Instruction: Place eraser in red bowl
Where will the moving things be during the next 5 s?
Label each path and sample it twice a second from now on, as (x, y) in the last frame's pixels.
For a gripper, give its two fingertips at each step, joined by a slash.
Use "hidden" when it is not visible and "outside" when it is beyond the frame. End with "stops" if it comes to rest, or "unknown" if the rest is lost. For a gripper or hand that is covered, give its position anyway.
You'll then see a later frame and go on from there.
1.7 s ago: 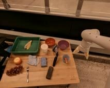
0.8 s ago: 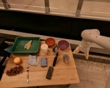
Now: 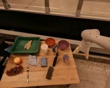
robot's right gripper: (75, 53)/(88, 58) (75, 53)/(88, 58) (67, 54)/(79, 57) (55, 57)/(68, 58) (55, 57)/(67, 59) (52, 59)/(64, 61) (48, 63)/(60, 63) (47, 65)/(59, 65) (47, 66)/(59, 66) (47, 67)/(59, 67) (46, 69)/(57, 69)

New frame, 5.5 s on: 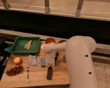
black eraser: (50, 73) (51, 71) (53, 61) (56, 51) (55, 48) (54, 44) (50, 39) (49, 38) (51, 37) (52, 35) (52, 36)
robot's right gripper: (49, 70)/(54, 70) (52, 68)/(53, 68) (56, 59)/(57, 59) (58, 48)/(59, 48) (58, 48)/(59, 48) (56, 41)/(57, 41) (51, 36)/(52, 37) (50, 36)/(51, 36) (52, 34)/(53, 34) (53, 33)/(54, 33) (53, 34)/(53, 34)

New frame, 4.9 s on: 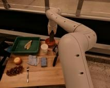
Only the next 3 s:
black eraser: (52, 36) (51, 36) (50, 37) (50, 38) stops
robot's right gripper: (53, 34)/(53, 34) (52, 33)/(53, 33) (51, 35)/(52, 35) (51, 35)/(52, 35) (51, 35)/(52, 35) (49, 35)/(55, 36) (46, 34)/(56, 36)

